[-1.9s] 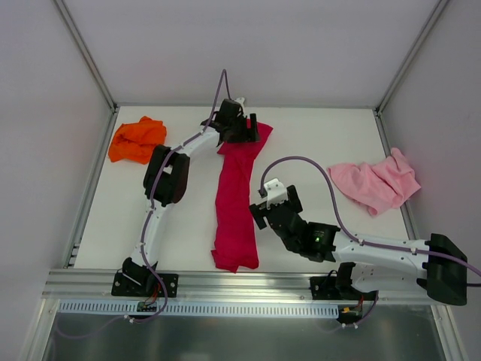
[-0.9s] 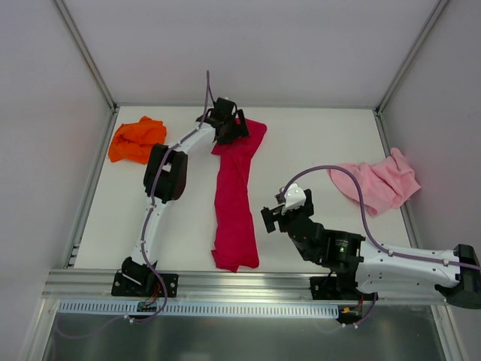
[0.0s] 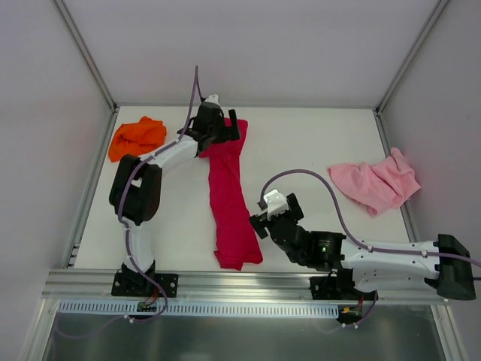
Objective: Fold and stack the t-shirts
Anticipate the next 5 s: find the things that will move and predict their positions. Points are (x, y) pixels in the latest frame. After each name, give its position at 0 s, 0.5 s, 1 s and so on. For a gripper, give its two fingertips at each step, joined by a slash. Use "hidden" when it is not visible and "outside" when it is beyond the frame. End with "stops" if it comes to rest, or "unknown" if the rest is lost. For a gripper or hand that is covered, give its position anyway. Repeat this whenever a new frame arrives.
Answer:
crimson t-shirt: (228, 192) (228, 192) (228, 192) (228, 192) (228, 192) (228, 192) (228, 192) (228, 193) (225, 188) (224, 183) (223, 178)
robot's left gripper: (216, 137)/(239, 133) (214, 168)/(237, 168) (216, 203)/(238, 205) (216, 227)/(241, 231) (206, 237)/(234, 239) (207, 247)/(235, 247) (213, 253)/(238, 252) (230, 257)/(233, 257) (222, 242)/(224, 242) (218, 229)/(220, 229) (215, 219)/(217, 219)
robot's right gripper: (257, 214)/(281, 200) (273, 202)/(300, 193) (291, 193)/(320, 190) (286, 196)/(314, 191) (278, 199)/(305, 193) (279, 198)/(306, 192) (283, 196)/(310, 191) (283, 196)/(311, 191) (282, 197)/(310, 192) (284, 197)/(311, 192) (280, 200)/(307, 194)

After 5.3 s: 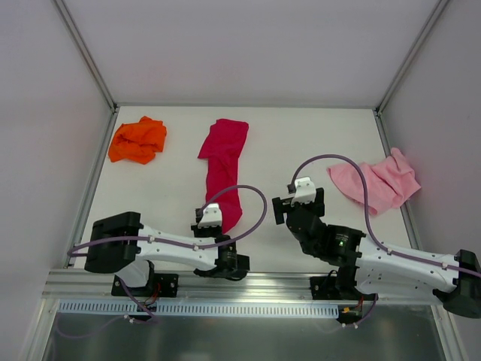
crimson t-shirt: (222, 175) (222, 171) (222, 167) (223, 165) (224, 162) stops
robot's left gripper: (205, 213)/(207, 213) (188, 212)/(190, 212) (221, 194)/(223, 194) (223, 183)/(224, 182) (216, 171)/(218, 170) (208, 167)/(227, 161) (200, 158)/(226, 150) (210, 171)/(211, 171) (223, 188)/(223, 187) (235, 173)/(236, 173) (226, 149)/(227, 149)
robot's right gripper: (279, 201)/(306, 194) (277, 202)/(304, 195) (276, 202)/(303, 195) (277, 203)/(304, 196) (276, 204)/(303, 196) (275, 205)/(301, 197) (267, 210)/(291, 199) (287, 198)/(314, 194) (286, 200)/(313, 195) stops

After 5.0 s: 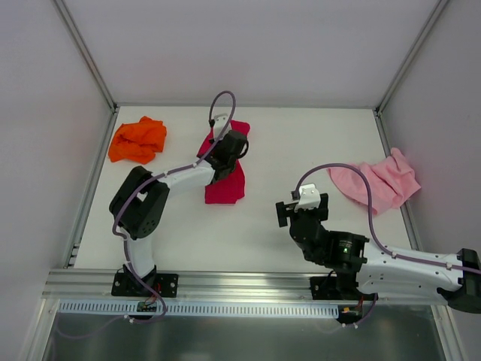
robot's left gripper: (226, 149)/(227, 149) (227, 151)/(227, 150) (213, 159)/(214, 159) (226, 156)/(226, 156) (220, 138)/(221, 138) (179, 168)/(201, 161) (186, 198)/(207, 194) (194, 196)/(214, 192) (200, 197)/(219, 195) (207, 196)/(226, 195) (217, 198)/(219, 198)
robot's right gripper: (283, 202)/(310, 196) (279, 204)/(305, 197) (274, 207)/(299, 198) (274, 206)/(300, 198) (271, 210)/(296, 200) (271, 207)/(297, 197) (270, 207)/(296, 198) stops

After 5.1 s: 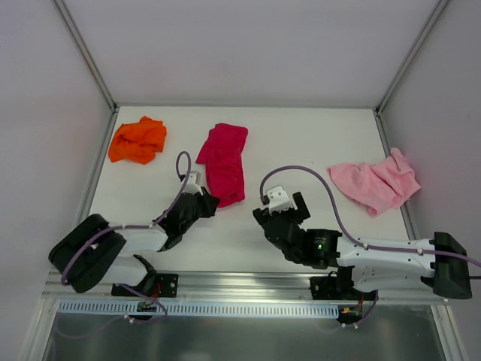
crimson t-shirt: (224, 164) (223, 176) (227, 164) (226, 165) (225, 167) (223, 163) stops
robot's left gripper: (217, 198)/(218, 198) (219, 208)/(220, 209) (228, 177)/(230, 177) (228, 168)/(230, 168) (222, 155)/(224, 155) (218, 137)/(220, 137) (211, 142)/(235, 138) (210, 145)/(233, 142) (214, 155)/(236, 151) (211, 158)/(233, 154) (202, 162)/(224, 157)

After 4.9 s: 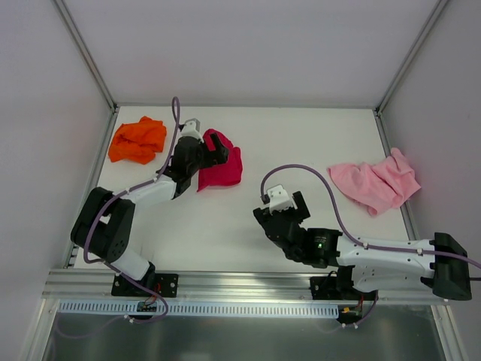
crimson t-shirt: (220, 160) (220, 160) (221, 159) (224, 156) (227, 158) (224, 151) (208, 133) (185, 127) (161, 122) (145, 132) (146, 144)
robot's left gripper: (206, 155)/(228, 150) (198, 170)/(219, 162) (199, 173)/(221, 164) (207, 168)/(227, 159) (222, 169)/(223, 168) (221, 162)/(223, 161) (207, 137)/(209, 136) (183, 133)/(185, 132) (159, 122)/(161, 121) (142, 135)/(144, 133) (148, 163)/(156, 149)
robot's right gripper: (267, 208)/(292, 197) (266, 209)/(291, 198) (263, 207)/(287, 196) (263, 208)/(287, 196) (264, 206)/(289, 195) (265, 205)/(290, 195) (264, 206)/(289, 195) (256, 214)/(280, 201) stops

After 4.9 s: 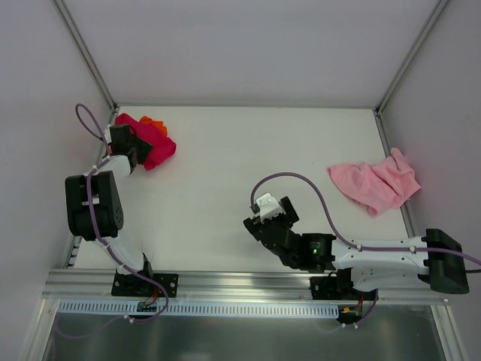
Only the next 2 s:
robot's left gripper: (148, 153)/(152, 146) (142, 159)/(152, 139) (164, 145)/(178, 132) (190, 186)/(209, 182) (184, 189)/(206, 187)
robot's right gripper: (254, 216)/(278, 203) (254, 219)/(277, 205) (259, 205)/(284, 195) (266, 179)/(290, 173) (263, 172)/(286, 166)

